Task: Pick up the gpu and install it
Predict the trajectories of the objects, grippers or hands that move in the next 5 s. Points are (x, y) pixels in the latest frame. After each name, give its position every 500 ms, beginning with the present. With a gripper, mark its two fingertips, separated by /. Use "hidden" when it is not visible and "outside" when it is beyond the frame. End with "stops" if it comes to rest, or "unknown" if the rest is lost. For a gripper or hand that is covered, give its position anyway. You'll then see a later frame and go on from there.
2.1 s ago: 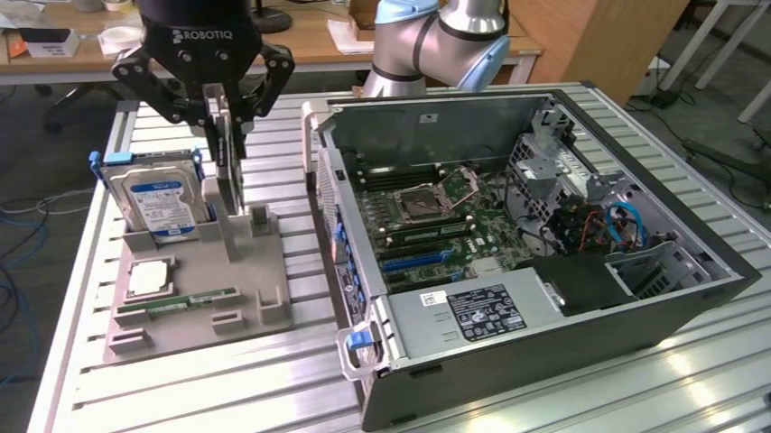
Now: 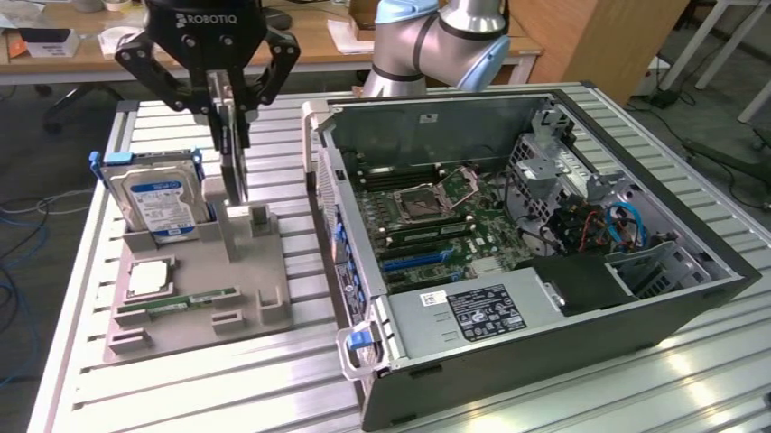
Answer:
black graphics card: (231, 142) (246, 140) (259, 139) (271, 138) (279, 137) (286, 137) (291, 136) (296, 136) (301, 136) (307, 135) (313, 135)
gripper: (243, 147)/(223, 149) (254, 146)/(236, 148) (269, 144)/(250, 146) (278, 144)/(260, 145) (286, 143)/(267, 145) (292, 142)/(274, 144) (297, 142)/(279, 144) (301, 141)/(283, 143) (306, 141)/(289, 143) (311, 141)/(294, 142) (316, 140)/(299, 142)

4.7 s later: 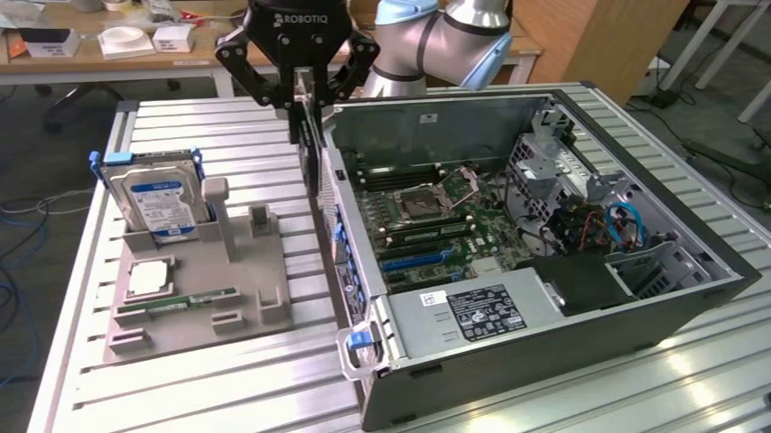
black graphics card: (310, 135) (315, 134) (320, 134) (325, 134) (330, 134) (336, 133) (341, 133) (347, 133) (353, 133) (361, 132) (371, 132)
gripper: (313, 140)/(296, 142) (318, 140)/(301, 142) (323, 140)/(306, 141) (329, 139)/(312, 141) (334, 139)/(317, 140) (337, 138)/(320, 140) (342, 138)/(326, 140) (350, 137)/(334, 139) (355, 137)/(338, 139) (377, 135)/(361, 137) (381, 135)/(365, 136)

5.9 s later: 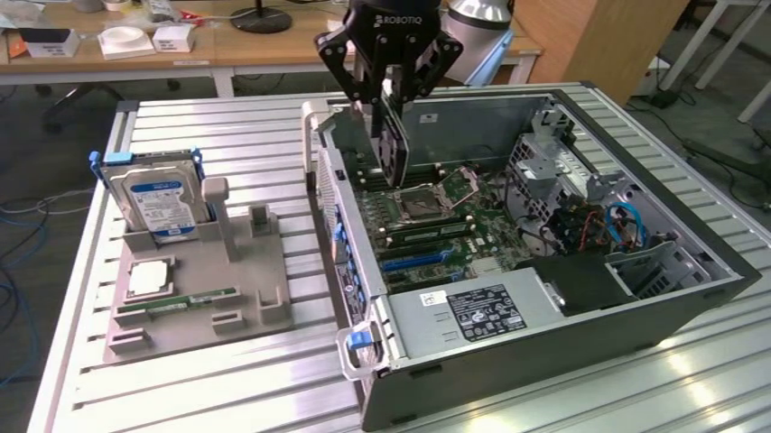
black graphics card: (388, 131) (393, 131) (397, 130) (402, 130) (406, 130) (410, 129) (414, 129) (420, 129) (425, 129) (430, 128) (435, 128)
gripper: (389, 134)/(373, 135) (393, 134)/(378, 135) (396, 133)/(381, 135) (400, 133)/(385, 134) (405, 132)/(390, 134) (409, 132)/(393, 134) (414, 132)/(398, 133) (419, 131)/(404, 133) (423, 131)/(409, 132) (428, 130)/(414, 132) (433, 130)/(419, 131)

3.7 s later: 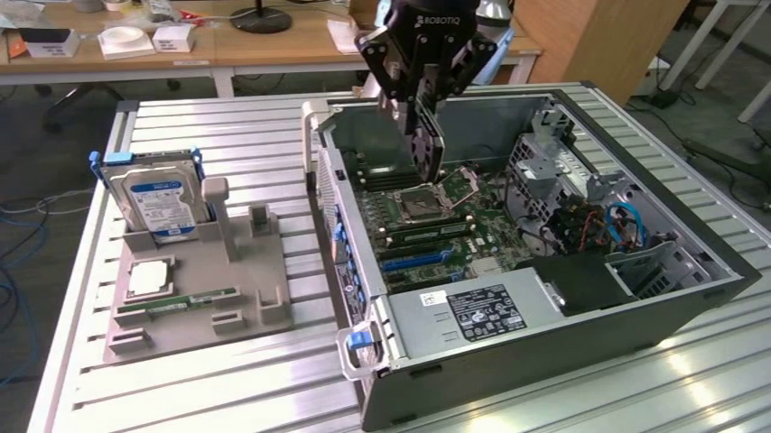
black graphics card: (422, 129) (427, 128) (432, 128) (437, 128) (442, 127) (448, 127) (453, 126) (457, 126) (461, 126) (464, 125) (469, 125)
gripper: (420, 131)/(406, 133) (425, 131)/(410, 132) (430, 130)/(416, 132) (435, 130)/(421, 131) (440, 129)/(426, 131) (445, 129)/(431, 130) (450, 129)/(436, 130) (454, 128)/(440, 130) (457, 128)/(443, 129) (461, 128)/(447, 129) (465, 127)/(451, 129)

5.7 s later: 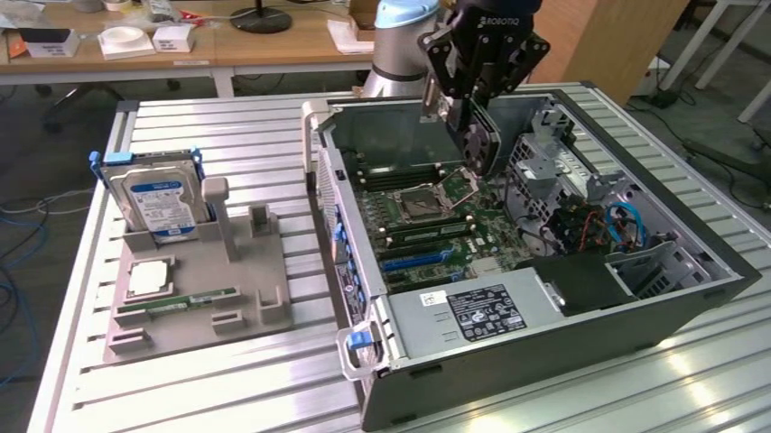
black graphics card: (473, 125) (477, 124) (481, 124) (485, 124) (488, 124) (491, 124) (494, 124) (498, 124) (502, 123) (507, 123) (511, 123)
gripper: (470, 127)/(456, 128) (474, 127)/(460, 128) (478, 126)/(464, 127) (482, 126)/(468, 127) (485, 126)/(472, 127) (489, 125)/(476, 126) (492, 125)/(479, 126) (496, 125)/(483, 126) (500, 124)/(487, 126) (505, 124)/(492, 125) (509, 124)/(496, 125)

